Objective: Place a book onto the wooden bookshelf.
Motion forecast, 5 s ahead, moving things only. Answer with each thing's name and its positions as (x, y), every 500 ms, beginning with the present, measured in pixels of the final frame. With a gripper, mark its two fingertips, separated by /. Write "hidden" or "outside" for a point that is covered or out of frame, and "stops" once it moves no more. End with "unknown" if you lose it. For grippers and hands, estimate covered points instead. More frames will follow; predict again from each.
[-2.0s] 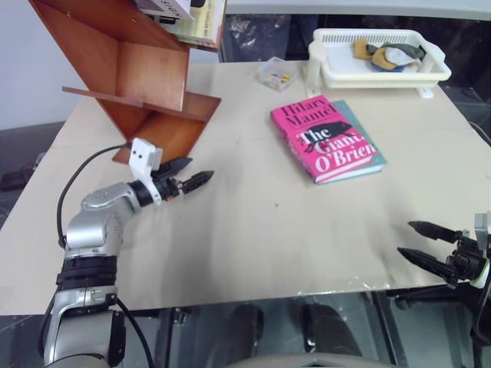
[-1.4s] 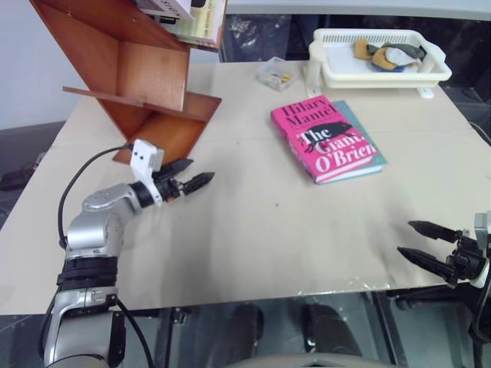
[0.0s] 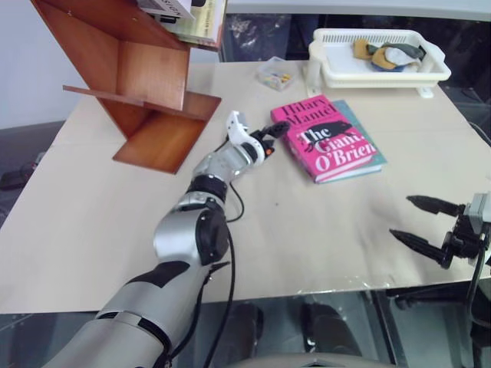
pink hardcover book: (322, 138) (315, 136) (315, 136) (307, 137) (306, 138) (311, 135) (317, 135) (325, 135) (333, 136) stops
left gripper: (290, 124)/(285, 132) (265, 127)/(262, 133) (228, 142)/(248, 157) (226, 145)/(246, 163) (227, 145)/(246, 165) (227, 147)/(246, 167) (227, 147)/(246, 167) (227, 147)/(247, 167) (228, 146)/(248, 167) (236, 146)/(255, 166) (254, 145)/(272, 163)
right gripper: (389, 230)/(406, 198) (374, 179)/(398, 158) (336, 141)/(359, 123) (304, 166)/(321, 139) (301, 166)/(317, 140) (314, 156)/(333, 135) (312, 170)/(329, 145) (327, 174)/(346, 148) (339, 177)/(359, 149) (342, 167)/(363, 141) (335, 143)/(357, 119)

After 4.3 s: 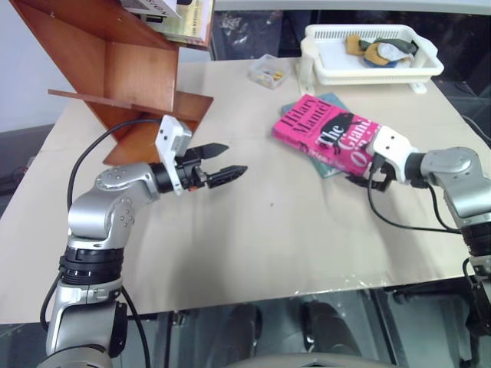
pink hardcover book: (335, 136) (335, 136) (335, 136) (338, 136) (339, 137) (339, 137) (338, 138) (321, 143) (313, 144) stops
teal hardcover book: (331, 134) (331, 134) (331, 134) (336, 135) (338, 136) stops
left gripper: (229, 146)/(248, 167) (247, 145)/(265, 164) (284, 144)/(287, 155) (304, 138)/(297, 146) (304, 134)/(298, 144) (305, 134)/(300, 143) (305, 134)/(302, 143) (293, 138)/(288, 147) (286, 134)/(283, 147) (284, 129)/(282, 146) (286, 127)/(283, 146)
right gripper: (345, 177)/(365, 150) (338, 152)/(360, 128) (340, 147)/(362, 123) (358, 171)/(379, 146) (373, 192)/(395, 168) (382, 205)/(405, 181) (390, 217)/(416, 194) (386, 215)/(410, 192) (385, 214)/(410, 190) (384, 212)/(409, 188) (347, 189)/(371, 161)

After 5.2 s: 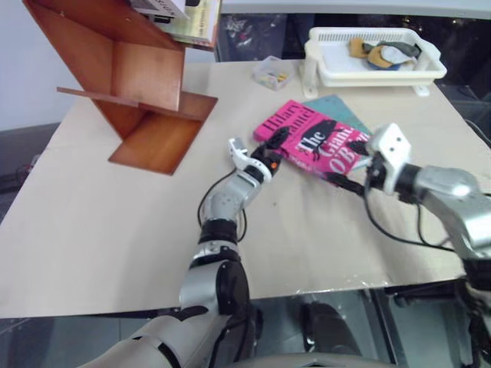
pink hardcover book: (311, 142) (313, 142) (317, 143) (320, 143) (319, 142) (319, 141) (320, 139) (318, 133) (315, 96) (318, 86) (300, 88)
left gripper: (288, 127)/(285, 146) (290, 127)/(286, 146) (288, 127)/(286, 146) (289, 128)/(287, 145) (289, 129)/(288, 142) (289, 130)/(288, 140) (290, 128)/(289, 137) (288, 120)/(287, 130) (299, 79)/(298, 91) (313, 94)/(304, 85) (311, 89)/(305, 83)
right gripper: (323, 174)/(346, 144) (314, 174)/(329, 148) (325, 180)/(337, 152) (331, 183)/(341, 154) (332, 183)/(342, 154) (333, 183)/(342, 154) (339, 188)/(349, 159) (383, 191)/(396, 162) (399, 197)/(412, 167) (409, 193)/(422, 165) (417, 188)/(428, 159)

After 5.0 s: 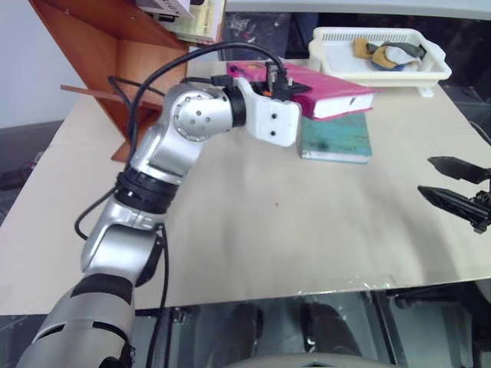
pink hardcover book: (300, 88) (264, 75) (233, 69) (215, 54) (205, 50) (180, 59) (135, 58) (103, 57) (95, 68) (89, 75) (93, 84)
teal hardcover book: (335, 127) (332, 125) (329, 124) (328, 123) (328, 123) (328, 123) (325, 122) stops
left gripper: (311, 89)/(305, 83) (280, 79)/(277, 69) (254, 75)/(254, 61) (240, 68)/(242, 48) (234, 79)/(237, 52) (210, 87)/(213, 60) (162, 80)/(164, 52) (128, 77)/(130, 49) (117, 86)/(119, 61) (110, 93)/(110, 68) (107, 103)/(102, 65)
right gripper: (417, 188)/(428, 159) (421, 171)/(427, 144) (418, 153)/(421, 129) (414, 139)/(417, 116) (410, 136)/(414, 113) (407, 137)/(411, 114) (405, 133)/(408, 111) stops

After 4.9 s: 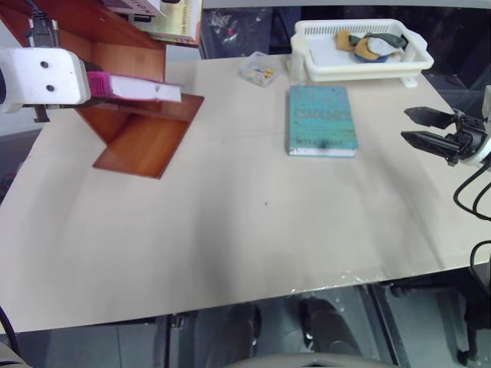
pink hardcover book: (91, 81) (101, 93) (101, 93) (101, 93) (101, 93) (102, 93) (101, 93) (109, 90) stops
left gripper: (107, 100)/(105, 67) (104, 113)/(91, 57) (85, 109)/(71, 52) (78, 109)/(63, 49) (67, 94)/(44, 26) (102, 68)/(106, 49) (193, 76)/(171, 30) (247, 91)/(214, 67) (236, 82)/(199, 72) (245, 95)/(208, 83) (261, 114)/(228, 98)
right gripper: (400, 133)/(404, 111) (403, 136)/(406, 113) (407, 137)/(408, 113) (411, 138)/(403, 112) (412, 141)/(402, 115) (411, 147)/(402, 120) (409, 150)/(401, 124) (409, 155)/(401, 129) (411, 155)/(403, 129) (413, 162)/(405, 135) (414, 170)/(407, 143)

